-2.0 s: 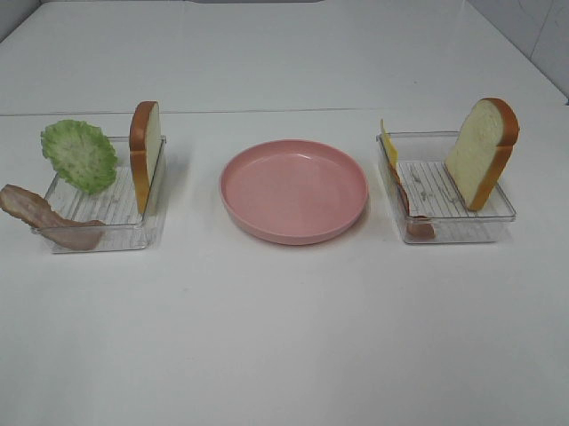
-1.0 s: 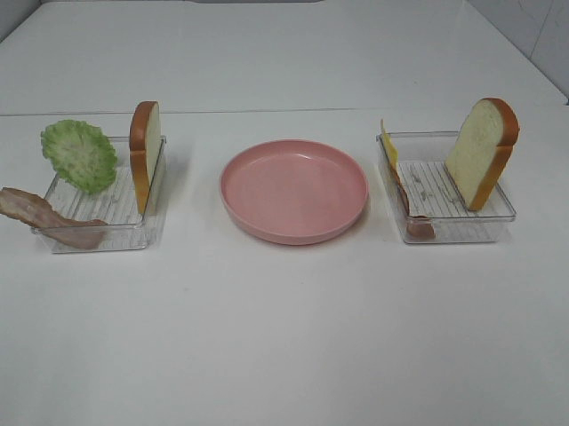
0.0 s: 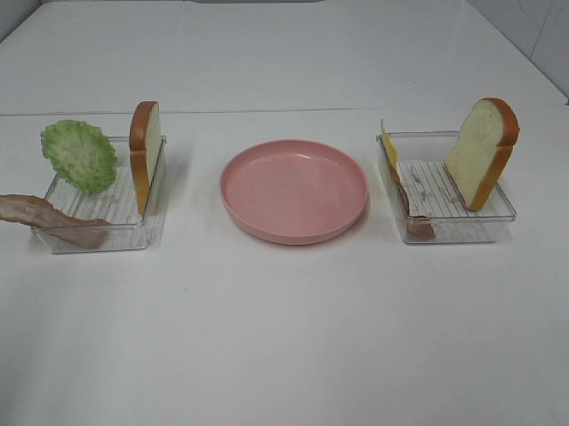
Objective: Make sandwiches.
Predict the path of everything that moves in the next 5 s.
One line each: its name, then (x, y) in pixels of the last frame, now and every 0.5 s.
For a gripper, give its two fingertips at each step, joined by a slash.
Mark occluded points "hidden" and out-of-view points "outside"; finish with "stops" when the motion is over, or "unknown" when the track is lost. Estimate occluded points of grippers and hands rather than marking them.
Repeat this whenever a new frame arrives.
slice of white bread: (145, 156) (145, 156) (145, 156) (145, 156) (144, 157) (141, 142) (160, 94) (218, 81) (293, 139) (304, 158) (304, 170)
black robot gripper: outside outside (24, 68)/(113, 61) (93, 115)/(178, 110) (116, 145)/(179, 145) (126, 122)/(151, 128) (139, 71)/(166, 76) (192, 62)/(219, 62) (267, 130)/(291, 125) (277, 146)/(302, 142) (275, 160)/(304, 155)

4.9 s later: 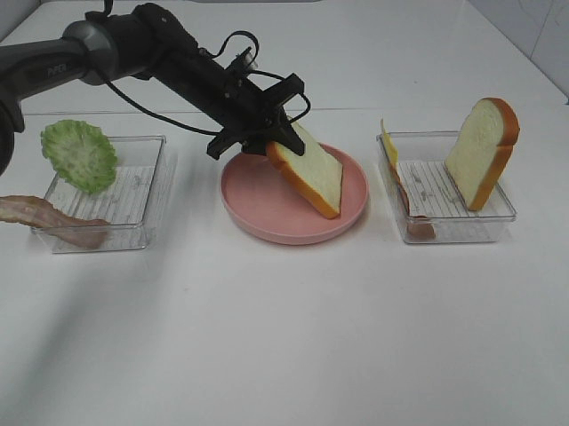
slice of white bread: (305, 169) (298, 178) (292, 184) stops
black robot gripper: (278, 158)/(302, 154) (254, 176)/(313, 159) (234, 158)/(296, 141) (211, 112)/(277, 100) (95, 48)/(172, 42) (6, 85)/(48, 76) (0, 99)/(25, 89) (2, 134)/(35, 122) (8, 157)/(72, 144) (27, 162)/(92, 146) (48, 156)/(91, 145)

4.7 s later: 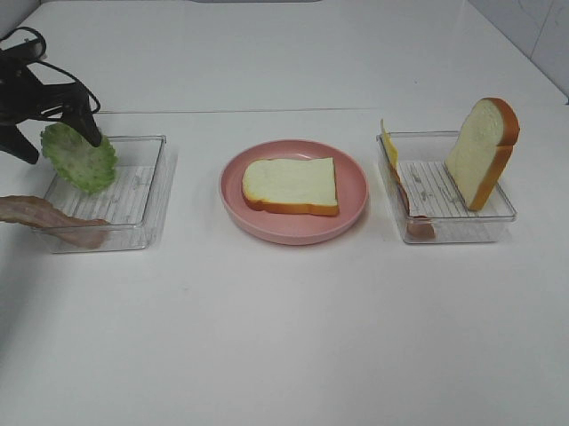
green lettuce leaf: (80, 158) (82, 158) (88, 153) (113, 116) (164, 108) (237, 125) (310, 142) (325, 162) (307, 172) (301, 176) (300, 177)
black robot gripper: (35, 163)/(98, 146) (54, 153)/(88, 145) (75, 139)/(83, 138) (101, 102)/(109, 102) (153, 94)/(161, 94) (227, 110)/(235, 109) (301, 126)/(308, 125) (313, 146)/(320, 146) (289, 158)/(296, 158) (259, 166)/(322, 150) (229, 114)/(300, 108)

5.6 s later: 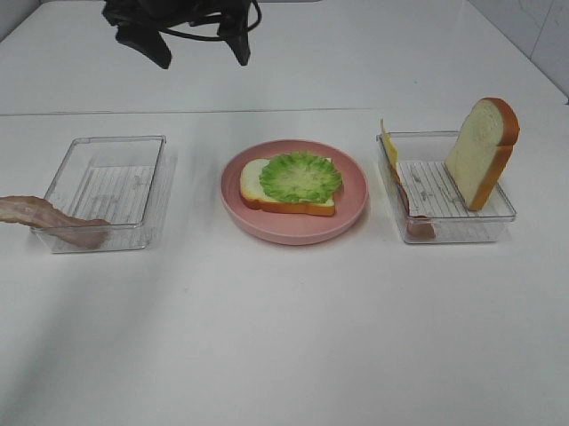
black robot gripper: (166, 68)/(244, 66) (97, 75)/(153, 70) (28, 82)/(61, 74) (0, 107)/(22, 96) (0, 143)/(19, 130) (0, 180)/(15, 164) (0, 193)/(33, 177) (0, 206)/(51, 190) (0, 214)/(62, 200) (16, 209)/(46, 202) (29, 204)/(37, 203)

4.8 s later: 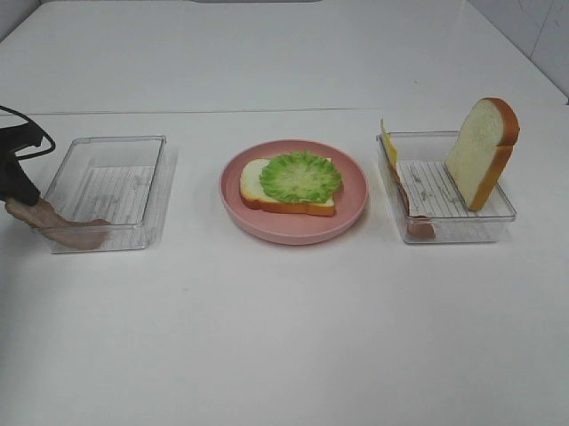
bacon strip: (55, 224) (50, 199) (38, 146) (64, 100) (135, 65) (228, 82) (303, 127) (322, 147) (320, 159) (306, 171) (295, 178)
black robot gripper: (28, 205)/(36, 203) (28, 178)/(35, 176) (24, 122)/(31, 120) (54, 75)/(62, 73) (122, 37)/(131, 36) (220, 54)/(228, 53) (293, 98)/(301, 97) (308, 125)/(316, 124) (302, 146)/(310, 145) (277, 158)/(284, 158) (253, 163)/(286, 161)

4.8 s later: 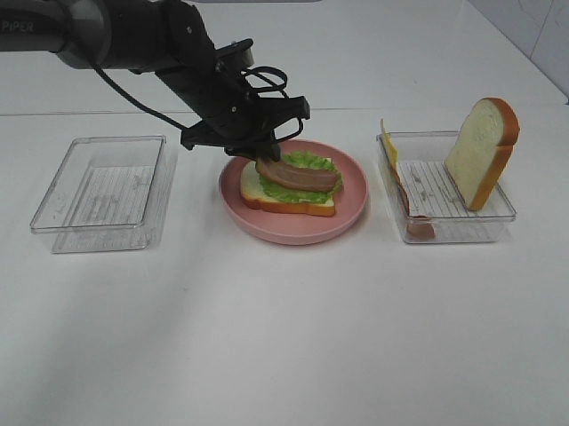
black robot gripper: (269, 161)/(278, 161) (229, 166)/(297, 161) (188, 108)/(265, 116) (73, 77)/(163, 79) outside outside outside outside outside outside outside

